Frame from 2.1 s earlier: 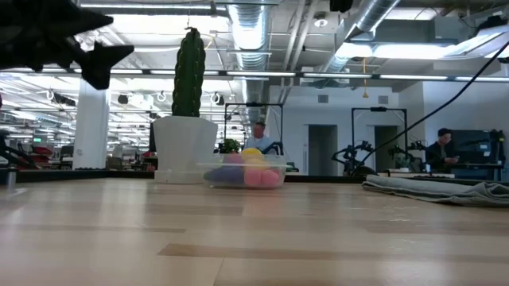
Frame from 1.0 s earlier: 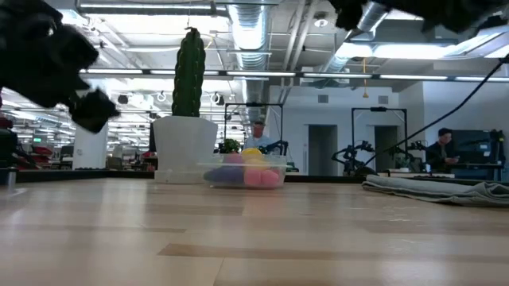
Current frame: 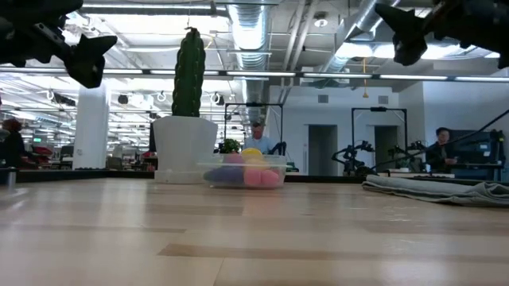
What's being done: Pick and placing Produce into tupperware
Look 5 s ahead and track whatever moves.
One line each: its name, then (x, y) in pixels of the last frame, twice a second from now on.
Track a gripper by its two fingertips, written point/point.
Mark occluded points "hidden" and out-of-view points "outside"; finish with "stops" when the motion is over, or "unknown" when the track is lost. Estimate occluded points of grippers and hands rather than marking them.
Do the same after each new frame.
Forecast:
robot's left gripper: (116, 38)/(83, 5) (114, 27)/outside (119, 35)/(94, 2) (119, 47)/(94, 16) (117, 51)/(89, 26) (117, 32)/(87, 11) (116, 24)/(84, 7) (126, 61)/(99, 47) (127, 94)/(100, 82) (128, 93)/(104, 76) (139, 49)/(121, 42)
robot's right gripper: outside/(375, 6) outside/(400, 25) (429, 25)/(404, 53) (409, 60)/(395, 83) (400, 70)/(391, 93) (399, 70)/(391, 93) (399, 70)/(391, 93) (399, 70)/(391, 93) (400, 70)/(391, 93) (400, 70)/(391, 93) (404, 55)/(391, 75)

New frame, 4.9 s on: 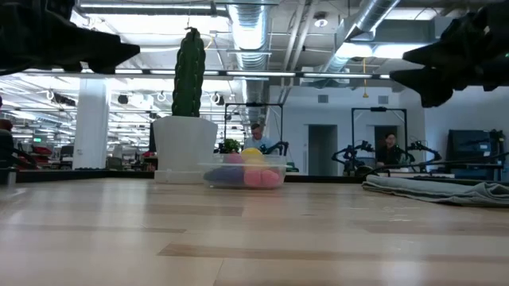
robot's left gripper: (139, 52)/(121, 44) (139, 62)/(119, 55) (130, 93)/(105, 84) stops

